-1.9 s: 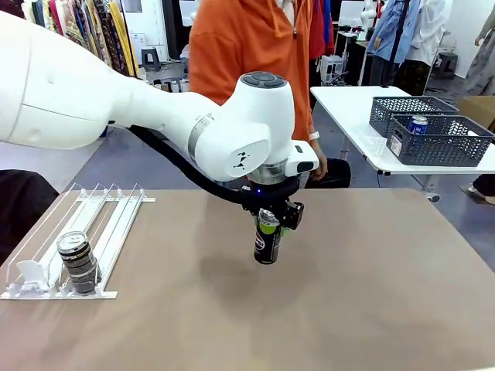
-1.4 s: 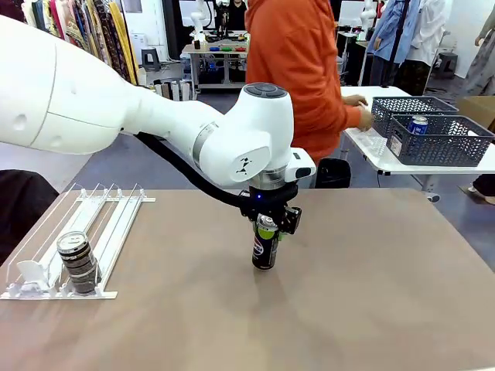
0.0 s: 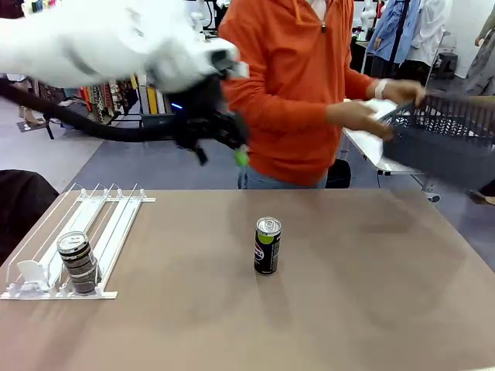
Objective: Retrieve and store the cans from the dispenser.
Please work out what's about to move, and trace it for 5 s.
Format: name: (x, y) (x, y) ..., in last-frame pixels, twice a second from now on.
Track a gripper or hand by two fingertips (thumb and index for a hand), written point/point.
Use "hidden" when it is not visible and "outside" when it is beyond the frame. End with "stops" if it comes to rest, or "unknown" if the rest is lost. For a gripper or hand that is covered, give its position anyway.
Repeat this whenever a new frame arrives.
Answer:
black and green Pepsi can: (267, 246) (267, 246) (267, 246) (267, 246) (267, 246) (267, 246) (267, 246) (267, 246) (282, 236) (357, 185) (380, 185)
dark grey plastic basket: (444, 141) (429, 182) (414, 222) (408, 239) stops
hand on the left: (377, 112)/(392, 134) (352, 134)/(364, 156) (327, 157)/(336, 178) (271, 166)/(274, 178) (249, 183)/(246, 193) (240, 189)/(235, 198) (240, 188)/(235, 197) (262, 194)/(244, 211) (298, 218)/(287, 234) (367, 171)/(370, 188) (348, 165)/(350, 179)
hand on the right: (402, 101)/(418, 103) (397, 127)/(414, 134) (393, 153)/(410, 165) (330, 170)/(334, 179) (328, 183)/(331, 191) (326, 188)/(329, 196) (323, 189)/(327, 197) (310, 189)/(314, 197) (307, 186)/(311, 194) (309, 186)/(313, 194) (314, 186)/(318, 194)
robot's left gripper: (246, 166)/(211, 164) (87, 126)/(71, 150) (17, 146)/(25, 184) (21, 152)/(27, 188) (20, 152)/(26, 188) (22, 153)/(27, 190) (84, 193)/(58, 210) (90, 230)/(53, 230) (94, 243)/(56, 243) (96, 252)/(58, 250) (93, 254)/(62, 252)

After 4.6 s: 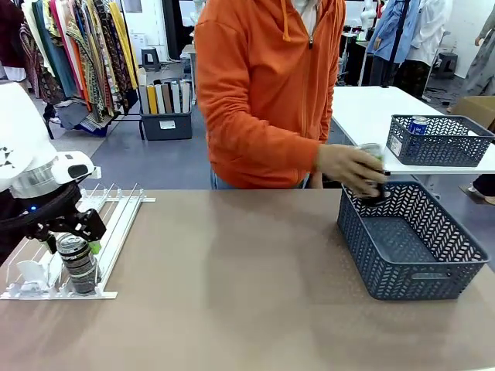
black and green Pepsi can: (372, 175) (382, 188) (391, 201) (399, 212) stops
black Pepsi can with white print: (79, 263) (75, 251) (71, 240) (66, 229) (57, 219) (48, 209) (122, 206) (205, 212) (237, 234) (242, 241) (241, 241)
hand on the left: (381, 162)/(387, 179) (339, 166)/(340, 179) (297, 170)/(294, 179) (262, 175)/(255, 180) (253, 182)/(247, 188) (245, 188)/(239, 196) (242, 189)/(236, 197) (234, 190)/(229, 197) (226, 191)/(221, 198) (222, 190)/(216, 198) (219, 189)/(214, 197)
hand on the right: (309, 186)/(313, 194) (315, 186)/(319, 194) (321, 186)/(325, 195) (326, 186)/(330, 195) (327, 186)/(330, 194) (328, 186)/(331, 194) (327, 186)/(331, 194) (321, 188)/(325, 196) (311, 189)/(314, 198) stops
robot's left gripper: (96, 252)/(58, 250) (91, 255)/(63, 254) (89, 255)/(63, 253) (74, 215)/(46, 213) (52, 194)/(25, 191) (55, 198)/(28, 195) (120, 188)/(96, 188) (242, 210)/(220, 205) (256, 235)/(235, 225) (255, 237)/(234, 227) (259, 219)/(227, 206)

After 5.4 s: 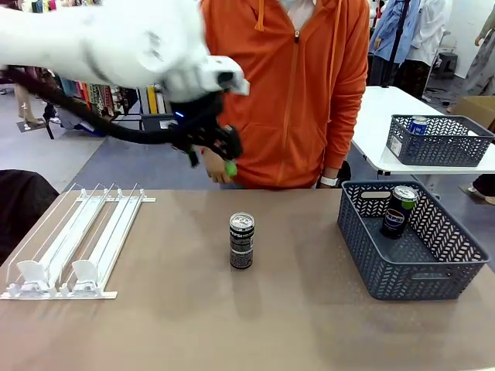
black and green Pepsi can: (399, 212) (399, 212) (399, 212) (399, 212) (399, 212) (399, 212) (399, 212) (399, 212) (398, 211) (387, 172) (409, 92)
black Pepsi can with white print: (241, 241) (242, 241) (317, 207) (370, 211) (370, 212) (370, 212) (370, 212) (370, 212) (369, 211) (366, 175) (407, 90)
dark grey plastic basket: (408, 239) (408, 239) (408, 239) (408, 239) (408, 239) (408, 239) (408, 239) (408, 239) (407, 238) (401, 193) (434, 97)
hand on the left: (231, 177)/(227, 183) (251, 210)/(247, 226) (327, 179)/(319, 196) (377, 187)/(371, 205) (327, 174)/(320, 187) (254, 183)/(247, 190) (245, 188)/(240, 196) (274, 178)/(268, 187) (336, 184)/(333, 211) (349, 165)/(358, 182) (412, 93)/(408, 109)
hand on the right: (316, 192)/(319, 201) (317, 190)/(321, 198) (319, 185)/(322, 194) (320, 185)/(324, 193) (329, 185)/(332, 194) (333, 189)/(336, 197) (336, 189)/(340, 198) (344, 180)/(352, 185) (396, 183)/(412, 189) (374, 148)/(392, 149) (385, 77)/(399, 74)
robot's left gripper: (228, 172)/(195, 165) (76, 141)/(55, 160) (8, 158)/(11, 190) (20, 150)/(17, 180) stops

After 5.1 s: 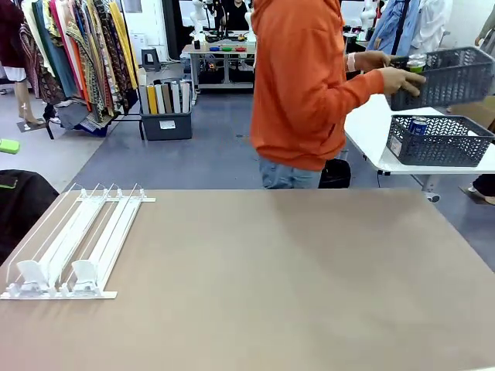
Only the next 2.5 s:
black and green Pepsi can: (413, 77) (396, 105) (393, 119) stops
black Pepsi can with white print: (415, 73) (393, 100) (389, 114) stops
dark grey plastic basket: (441, 78) (412, 108) (407, 118) stops
hand on the left: (425, 79)/(418, 94) (407, 106)/(397, 112) (381, 118)/(377, 127) (291, 178)/(287, 189) outside outside
hand on the right: (387, 63)/(400, 59) outside (360, 98)/(370, 95) (321, 166)/(323, 171) (303, 186)/(306, 193) (298, 191)/(301, 199)

